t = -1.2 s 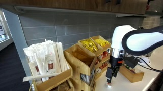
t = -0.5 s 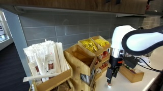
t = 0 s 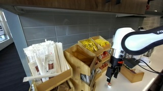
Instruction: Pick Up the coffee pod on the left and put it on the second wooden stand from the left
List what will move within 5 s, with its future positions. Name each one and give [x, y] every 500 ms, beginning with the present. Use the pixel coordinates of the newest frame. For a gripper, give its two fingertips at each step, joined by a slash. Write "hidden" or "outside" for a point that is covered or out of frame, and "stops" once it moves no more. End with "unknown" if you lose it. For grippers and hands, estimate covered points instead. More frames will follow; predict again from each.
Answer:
small white coffee pod with red lid: [110, 85] [110, 85] [109, 85] [109, 85] [109, 85] [107, 84] [106, 84] [102, 83] [98, 82] [96, 82] [95, 84]
gripper: [115, 78]/[109, 82] [114, 80]/[107, 80] [112, 79]/[105, 77] [113, 84]/[106, 82] [110, 85]/[107, 84] [107, 83]/[107, 83] [106, 83]/[106, 83] [102, 81]/[102, 81] [98, 80]/[97, 80] [96, 81]/[95, 81] [95, 83]/[95, 82]

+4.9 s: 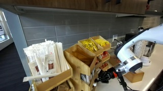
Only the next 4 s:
gripper: [95, 82]/[95, 82] [94, 83]/[94, 83] [93, 82]/[93, 82] [95, 84]/[93, 82] [99, 86]/[94, 79] [100, 86]/[95, 80] [105, 86]/[99, 81] [110, 78]/[104, 76] [115, 69]/[111, 68]

